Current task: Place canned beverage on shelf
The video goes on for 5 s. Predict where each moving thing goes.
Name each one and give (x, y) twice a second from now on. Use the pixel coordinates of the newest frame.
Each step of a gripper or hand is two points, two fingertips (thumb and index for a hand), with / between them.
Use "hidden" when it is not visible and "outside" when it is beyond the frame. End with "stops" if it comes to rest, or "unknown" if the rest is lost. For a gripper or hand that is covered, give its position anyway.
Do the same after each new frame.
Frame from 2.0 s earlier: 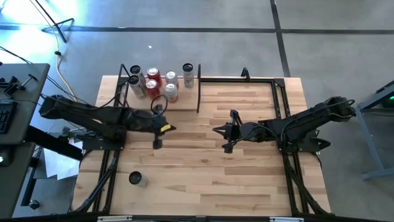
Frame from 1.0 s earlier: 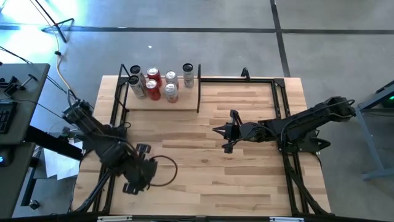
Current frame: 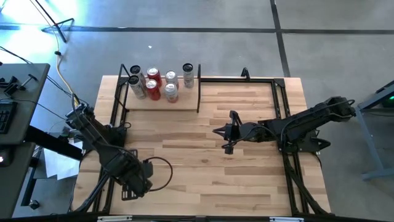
hand on the right: outside outside outside (348, 202)/(344, 210) (339, 128)/(336, 134) (308, 83)/(306, 89) (296, 53)/(295, 59) (282, 11)/(285, 14) outside outside outside
robot's left gripper: (134, 172)/(134, 183) (135, 172)/(134, 183) (133, 178)/(133, 180) (134, 172)/(136, 182) (134, 171)/(136, 184) (138, 170)/(136, 183) (133, 171)/(135, 181) (140, 173)/(143, 184) (134, 169)/(139, 183) stops

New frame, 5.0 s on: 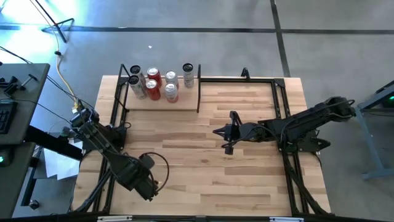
robot's left gripper: (132, 170)/(140, 181) (127, 169)/(135, 180) (138, 165)/(144, 175) (158, 142)/(161, 152) (179, 118)/(181, 129) (182, 95)/(183, 105) (184, 84)/(186, 94) (186, 83)/(187, 93) (188, 82)/(189, 93) (186, 80)/(188, 91) (185, 79)/(187, 90)

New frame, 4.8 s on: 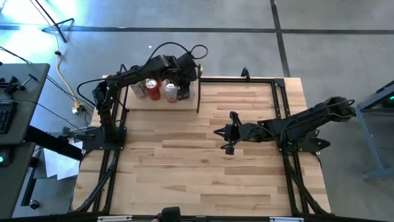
robot's left gripper: (185, 79)/(187, 90) (186, 80)/(188, 90) (186, 80)/(188, 91) (186, 80)/(188, 90) (186, 82)/(188, 94) (183, 76)/(186, 89) (181, 75)/(187, 87) (177, 77)/(186, 87) (176, 75)/(184, 85) (182, 75)/(186, 84) (187, 76)/(188, 87)

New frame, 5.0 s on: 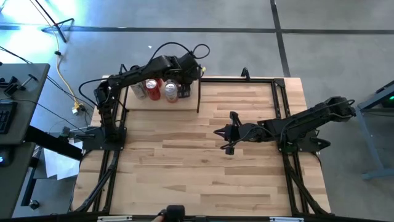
robot's left gripper: (187, 76)/(188, 87) (188, 77)/(188, 88) (188, 77)/(188, 88) (188, 77)/(188, 88) (188, 77)/(188, 88) (188, 77)/(188, 90) (187, 74)/(187, 88) (186, 72)/(186, 86) (176, 78)/(179, 92) (178, 103)/(178, 107) (171, 115)/(171, 115)
robot's right gripper: (214, 132)/(214, 132) (214, 132)/(214, 132) (214, 132)/(214, 132) (214, 132)/(214, 132) (214, 132)/(214, 132) (214, 132)/(214, 132) (214, 132)/(214, 132) (214, 132)/(214, 132) (214, 132)/(214, 132) (216, 129)/(216, 129) (223, 132)/(223, 132)

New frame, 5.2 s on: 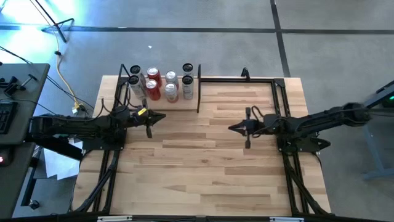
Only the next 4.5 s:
robot's left gripper: (167, 115)/(167, 116) (160, 113)/(160, 113) (153, 109)/(154, 109) (156, 116)/(156, 116) stops
robot's right gripper: (227, 128)/(227, 128) (240, 123)/(240, 123) (248, 116)/(248, 116) stops

